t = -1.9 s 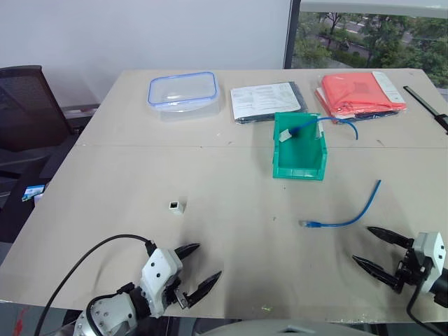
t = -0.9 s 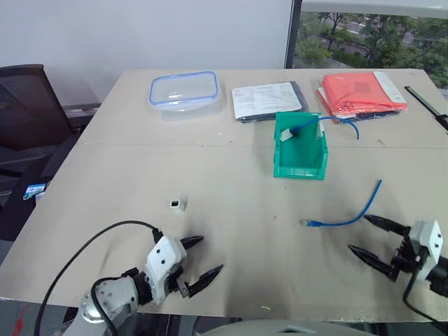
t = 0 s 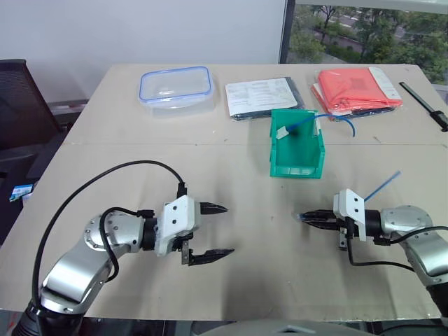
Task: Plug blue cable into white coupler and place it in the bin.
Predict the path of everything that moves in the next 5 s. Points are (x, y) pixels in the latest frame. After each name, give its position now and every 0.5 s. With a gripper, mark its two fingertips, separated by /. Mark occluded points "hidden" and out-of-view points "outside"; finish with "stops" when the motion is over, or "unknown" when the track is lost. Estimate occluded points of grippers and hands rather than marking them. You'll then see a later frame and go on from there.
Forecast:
blue network cable: (351, 209) (343, 207) (342, 207) (324, 200) (306, 198) (305, 198) (303, 199) (315, 197) (325, 194) (330, 191) (343, 175)
left gripper: (228, 210)/(234, 250) (218, 198)/(227, 235) (220, 195)/(229, 233) (221, 196)/(230, 234) (230, 195)/(237, 227) (244, 196)/(249, 219) (258, 197)/(261, 212) (275, 201)/(277, 209) (289, 203)/(291, 207) (292, 201)/(294, 205) (274, 157)/(288, 181)
right gripper: (300, 215)/(300, 219) (299, 206)/(298, 218) (303, 205)/(302, 216) (286, 203)/(286, 209) (279, 200)/(277, 211) (296, 197)/(290, 217) (312, 193)/(302, 223) (309, 194)/(300, 217) (302, 189)/(295, 203) (302, 188)/(298, 195) (313, 172)/(311, 176)

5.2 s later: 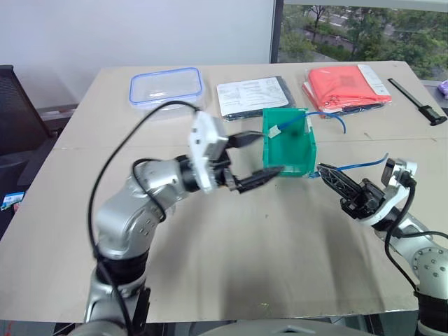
blue network cable: (349, 167) (340, 162) (331, 159) (329, 155) (322, 148) (305, 148) (297, 151) (295, 154) (298, 154) (301, 155) (296, 156)
white coupler: (169, 208) (171, 207) (174, 205) (185, 196) (221, 189) (259, 201) stops
left gripper: (264, 134)/(284, 168) (185, 173)/(219, 184) (148, 214)/(183, 212) (182, 190)/(201, 192) (228, 185)/(234, 190) (269, 201)/(271, 210) stops
right gripper: (319, 164)/(317, 167) (310, 160)/(308, 163) (300, 159)/(298, 163) (298, 154)/(296, 158) (286, 159)/(284, 163) (262, 180)/(261, 187) (259, 187)/(258, 195) stops

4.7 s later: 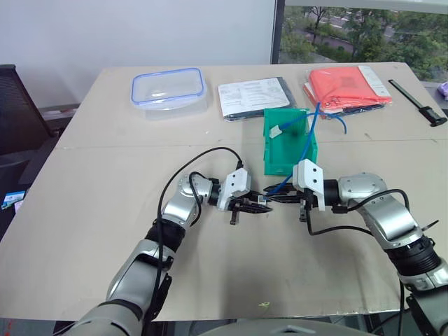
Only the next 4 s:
blue network cable: (302, 155) (292, 157) (286, 158) (285, 159) (283, 161) (286, 162) (301, 131) (305, 103) (296, 116)
white coupler: (262, 200) (262, 202) (261, 202) (258, 203) (256, 207) (259, 207) (270, 174) (279, 140) (280, 146)
left gripper: (271, 200)/(273, 209) (270, 202)/(273, 211) (270, 202)/(272, 212) (267, 203)/(269, 212) (265, 200)/(267, 218) (256, 192)/(262, 221) (238, 165)/(253, 192) (230, 142)/(252, 165) (220, 165)/(242, 183)
right gripper: (263, 189)/(263, 197) (259, 190)/(259, 198) (256, 191)/(256, 199) (254, 193)/(254, 200) (251, 196)/(251, 204) (257, 193)/(257, 200) (271, 155)/(272, 161) (298, 118)/(292, 128) (334, 132)/(318, 149)

